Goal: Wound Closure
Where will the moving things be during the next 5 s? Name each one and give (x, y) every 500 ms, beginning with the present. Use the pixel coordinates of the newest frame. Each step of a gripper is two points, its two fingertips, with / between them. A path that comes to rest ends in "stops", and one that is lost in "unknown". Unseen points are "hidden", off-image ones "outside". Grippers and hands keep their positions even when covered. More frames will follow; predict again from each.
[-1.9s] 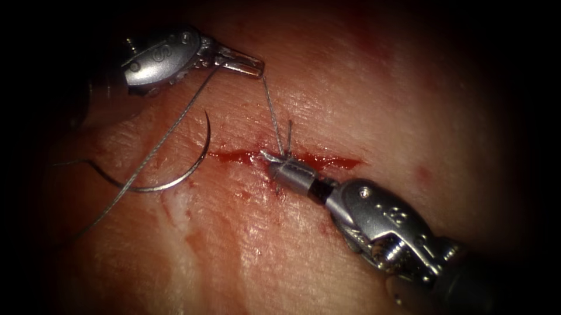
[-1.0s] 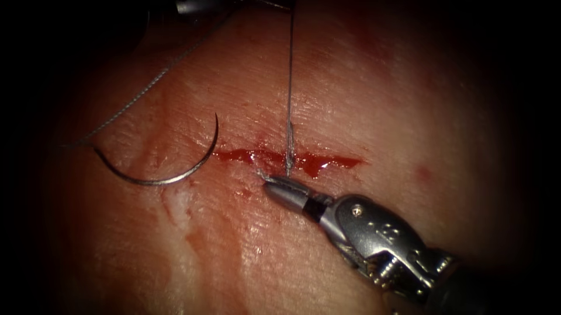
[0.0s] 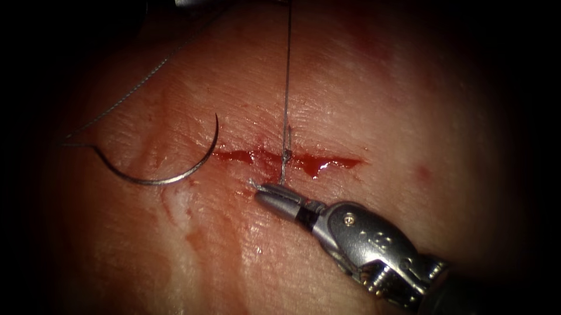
long grey suture thread: (184, 60) (184, 61) (183, 61) (185, 68) (187, 72) (186, 56) (190, 50) (191, 48) (191, 45) (196, 41) (201, 36)
short grey suture tail: (265, 186) (263, 196) (262, 202) (262, 210) (261, 217) stops
left gripper: (292, 0)/(289, 3) (291, 0)/(289, 5) (290, 0)/(288, 6) (295, 4)/(293, 12) (300, 6)/(298, 15) (307, 0)/(304, 6) (310, 0)/(307, 7) (311, 0)/(308, 5) (312, 0)/(309, 3) outside outside
right gripper: (259, 186)/(255, 196) (257, 196)/(252, 205) (254, 202)/(250, 212) (269, 210)/(253, 248) (287, 202)/(261, 265) (301, 130)/(276, 185) (287, 103)/(260, 150) (270, 99)/(242, 145) (252, 96)/(224, 140) (260, 96)/(234, 141) (268, 95)/(243, 142)

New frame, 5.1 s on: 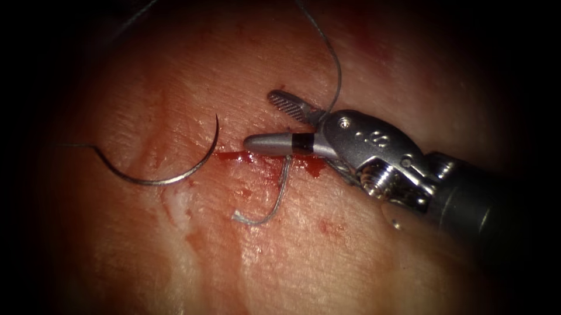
long grey suture thread: (202, 35) (196, 49) (190, 76) (187, 95) (186, 111) (186, 123) (188, 127) (189, 128) (189, 128) (186, 125) (181, 120)
left gripper: outside (276, 2)/(273, 10) (274, 1)/(270, 29) (246, 0)/(239, 36) (202, 0)/(191, 27) (182, 15)/(168, 79) (237, 80)/(210, 180) (302, 192)/(288, 276) (282, 200)/(278, 266) (266, 203)/(266, 250) (253, 202)/(253, 230)
right gripper: (269, 95)/(245, 143) (342, 108)/(318, 156) (360, 117)/(337, 165) (355, 121)/(333, 170) (354, 124)/(331, 173) (359, 130)/(338, 179) (360, 134)/(340, 183) (359, 138)/(339, 188) (361, 141)/(340, 193) (361, 144)/(340, 197) (362, 147)/(341, 202)

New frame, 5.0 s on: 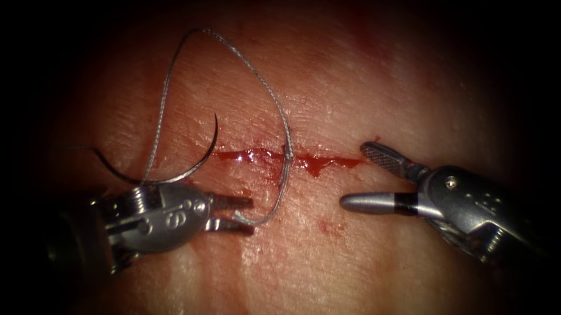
short grey suture tail: (260, 215) (260, 215) (260, 215) (261, 214) (261, 213) (261, 190) (262, 185) (263, 176) (263, 168) stops
left gripper: (253, 202)/(253, 230) (250, 196)/(249, 236) (249, 194)/(247, 240) (251, 204)/(250, 232) (253, 214)/(252, 224) (252, 190)/(252, 200) (257, 179)/(256, 190) (262, 172)/(261, 182) (264, 164)/(263, 174) (258, 158)/(257, 168) (268, 160)/(267, 171)
right gripper: (362, 147)/(341, 202) (361, 150)/(340, 206) (359, 153)/(338, 209) (358, 155)/(336, 210) (357, 157)/(334, 212) (312, 164)/(294, 230) (278, 133)/(259, 199) (259, 131)/(243, 193) (242, 129)/(228, 189) (236, 129)/(221, 190) (234, 127)/(219, 187)

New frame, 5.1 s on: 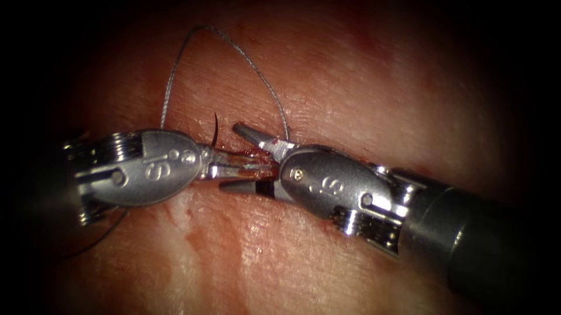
curved suture needle: (164, 164) (164, 164) (164, 164) (164, 164) (164, 164) (165, 163) (167, 154) (169, 149) (168, 150) (165, 148) (157, 142)
long grey suture thread: (181, 120) (181, 120) (181, 120) (180, 120) (176, 122) (171, 126) (125, 150) (94, 171) (187, 173) (235, 167) (171, 162)
short grey suture tail: (262, 166) (261, 165) (258, 164) (227, 168) (195, 174) (185, 226) (160, 248) (130, 255) (188, 243) (219, 229) (198, 206)
left gripper: (270, 161)/(269, 171) (265, 160)/(264, 171) (255, 164)/(254, 176) (221, 168)/(220, 180) (194, 174)/(193, 185) (181, 218)/(179, 237) (153, 199)/(151, 257) (117, 189)/(114, 262) (177, 185)/(175, 252) (210, 178)/(208, 238) (189, 170)/(186, 207)
right gripper: (234, 126)/(219, 186) (231, 124)/(216, 185) (227, 144)/(225, 152) (276, 148)/(261, 212) (384, 168)/(366, 236) (387, 174)/(368, 240) (381, 175)/(363, 241) (377, 176)/(358, 242) (368, 181)/(349, 247) (361, 185)/(343, 250) (359, 187)/(341, 253)

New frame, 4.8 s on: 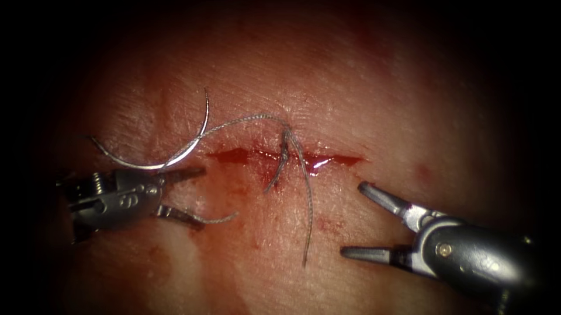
curved suture needle: (162, 145) (150, 136) (140, 134) (146, 134) (148, 135) (148, 136) (120, 140) (131, 140) (139, 135) (119, 121) (110, 124)
long grey suture thread: (223, 156) (95, 171) (91, 174) (184, 130) (207, 119) (207, 120) (173, 116) (195, 118) (213, 128) (182, 149) (158, 188)
short grey suture tail: (214, 220) (174, 185) (173, 195) (197, 206) (199, 209) (195, 211) (142, 218) (197, 201) (235, 175) (229, 160) (231, 160)
left gripper: (205, 171)/(202, 226) (165, 169)/(162, 179) (161, 163)/(160, 202) (197, 187)/(195, 251) (206, 196)/(203, 264) (206, 200)/(202, 267) (150, 205)/(146, 274) (205, 189)/(205, 258) (237, 161)/(240, 227) (204, 128)/(205, 195) (200, 131)/(199, 214)
right gripper: (359, 186)/(341, 252) (359, 188)/(340, 255) (358, 188)/(339, 255) (344, 193)/(326, 260) (325, 210)/(312, 264) (304, 230)/(298, 268) (303, 232)/(297, 271) (294, 236)/(288, 275) (290, 239)/(284, 277) stops

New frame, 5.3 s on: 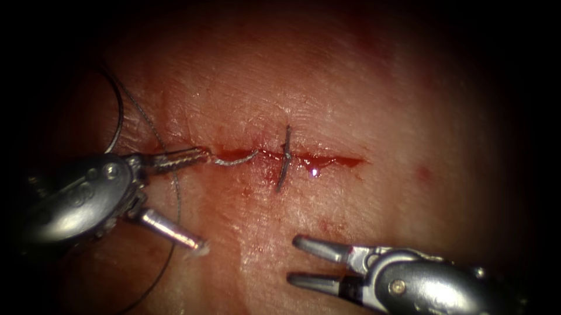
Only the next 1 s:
left gripper: (209, 153)/(204, 248) (232, 143)/(234, 229) (216, 108)/(218, 186)
right gripper: (294, 241)/(288, 278) (337, 173)/(332, 226) (357, 120)/(352, 191)

